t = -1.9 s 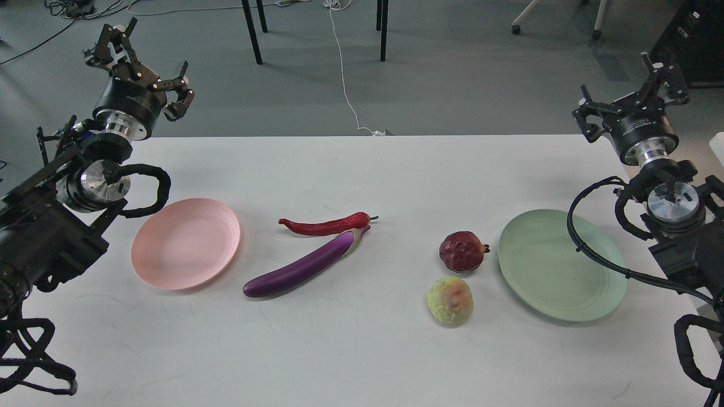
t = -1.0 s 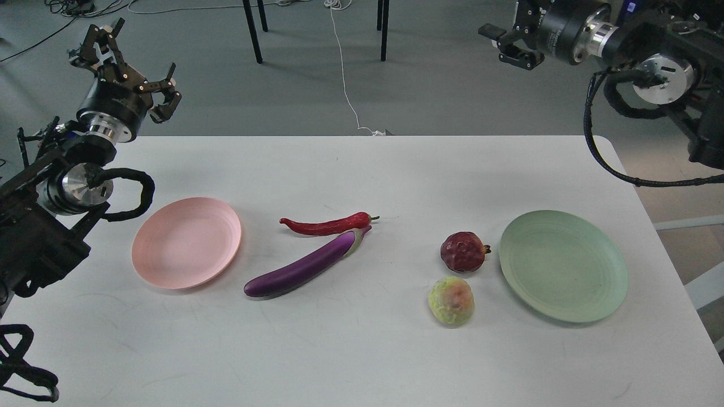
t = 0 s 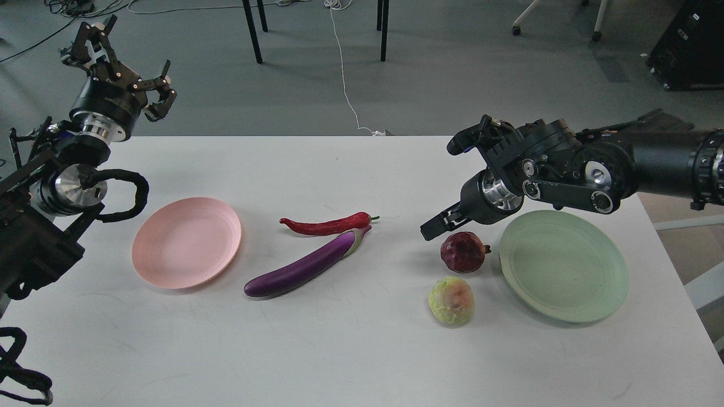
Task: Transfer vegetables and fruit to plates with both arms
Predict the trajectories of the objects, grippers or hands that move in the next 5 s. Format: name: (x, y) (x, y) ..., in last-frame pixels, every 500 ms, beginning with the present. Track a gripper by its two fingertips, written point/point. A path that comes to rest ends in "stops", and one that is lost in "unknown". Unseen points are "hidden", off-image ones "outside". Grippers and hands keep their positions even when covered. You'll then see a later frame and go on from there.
dark red pomegranate: (463, 251) (463, 251) (500, 212) (554, 228) (555, 232) (559, 232) hidden hidden hidden (559, 232) (559, 232)
yellow-green round fruit: (450, 301) (450, 301) (450, 301) (450, 301) (450, 301) (450, 301) (454, 302) (470, 301) (504, 292) (538, 282) (550, 278)
robot's left gripper: (114, 20)/(166, 60) (114, 22)/(165, 61) (112, 21)/(164, 61) (116, 23)/(167, 63) (116, 23)/(166, 63) (110, 24)/(161, 64) (88, 28)/(141, 68) (87, 27)/(140, 67) (88, 26)/(141, 66) (106, 25)/(157, 66) outside/(162, 51)
robot's right gripper: (426, 235)/(461, 218) (447, 252)/(469, 241) (468, 202)/(491, 194) (535, 227)/(566, 215) (512, 216)/(550, 202) (424, 256)/(459, 245) (433, 292)/(463, 279) (435, 280)/(453, 272) (505, 242)/(525, 232) (530, 264)/(567, 249) (514, 148)/(551, 155)

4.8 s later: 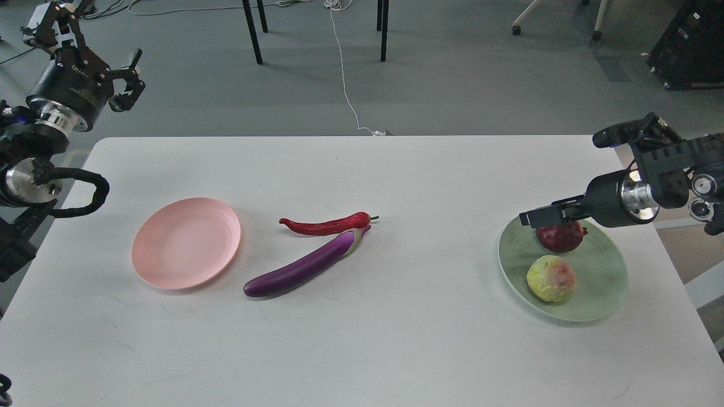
long purple eggplant: (304, 267) (304, 267) (304, 267) (304, 267) (294, 261) (242, 230) (185, 218) (180, 237) (178, 250) stops
robot's left gripper: (88, 0)/(139, 48) (194, 21)/(203, 68) (293, 95)/(272, 118) (333, 242)/(307, 217) (302, 287)/(290, 266) (304, 253)/(298, 246) (187, 238)/(178, 232) (182, 265)/(152, 248) (280, 172)/(254, 152) (337, 224)/(321, 204) (321, 239)/(317, 233)
robot's right gripper: (521, 210)/(560, 201) (507, 69)/(529, 102) (575, 16)/(540, 64) (666, 77)/(611, 106) (675, 108)/(621, 135) (673, 113)/(620, 139) (667, 113)/(615, 140) (663, 110)/(612, 138) (658, 112)/(608, 140) (662, 114)/(611, 142) (665, 112)/(614, 140)

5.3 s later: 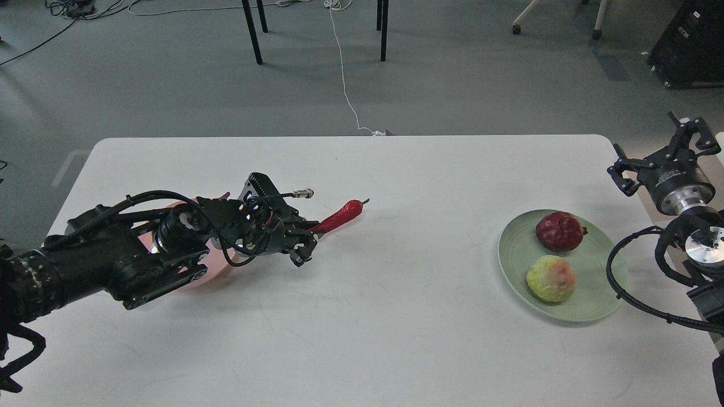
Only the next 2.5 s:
red chili pepper: (326, 224) (233, 195) (157, 225) (166, 238) stops
robot's left gripper: (318, 239)/(316, 235) (189, 198)/(185, 195) (169, 249)/(138, 230) (171, 155)/(136, 161) (175, 44)/(182, 85) (142, 20)/(190, 61)
robot's right gripper: (669, 114)/(618, 143) (687, 113)/(634, 142) (679, 109)/(627, 139) (680, 102)/(628, 133) (706, 68)/(645, 95) (644, 62)/(591, 91)

